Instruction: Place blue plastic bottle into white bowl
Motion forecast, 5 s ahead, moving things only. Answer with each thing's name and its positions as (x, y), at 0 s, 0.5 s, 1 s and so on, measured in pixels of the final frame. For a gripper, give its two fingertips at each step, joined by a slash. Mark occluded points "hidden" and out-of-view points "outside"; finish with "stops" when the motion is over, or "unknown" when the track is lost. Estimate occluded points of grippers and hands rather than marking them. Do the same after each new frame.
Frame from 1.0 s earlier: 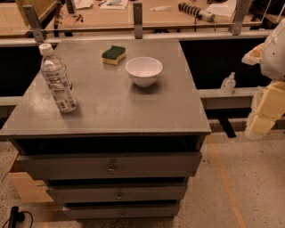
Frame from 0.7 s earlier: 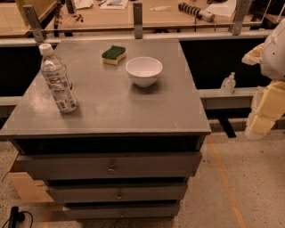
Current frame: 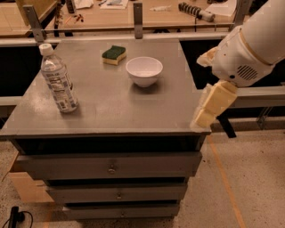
clear plastic bottle with white cap: (59, 80) (59, 80) (59, 80) (59, 80) (59, 80) (59, 80) (59, 80) (59, 80) (59, 80) (69, 72) (90, 54)
robot gripper: (195, 128)/(199, 61) (161, 122)/(171, 61) (140, 119)/(155, 59) (118, 107)/(136, 57) (96, 94)/(118, 55) (74, 90)/(101, 54) (57, 86)/(86, 51) (53, 85)/(71, 53) (53, 81)/(61, 62) (62, 74)/(71, 57) (82, 55)/(92, 41)

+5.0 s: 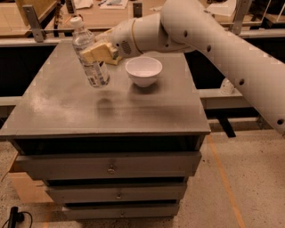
clear plastic bottle with white cap: (90, 54) (115, 37) (139, 24) (146, 30) (148, 35) (147, 39) (145, 43) (143, 49) (143, 52) stops
robot gripper: (82, 55)/(92, 41) (105, 37)/(115, 25) (128, 22)/(137, 13) (135, 28)/(144, 20) (137, 34)/(146, 25) (137, 38)/(145, 30) (136, 43)/(144, 34) (133, 49)/(142, 41) (134, 53)/(143, 45) (129, 59)/(149, 40) (123, 63)/(154, 37)

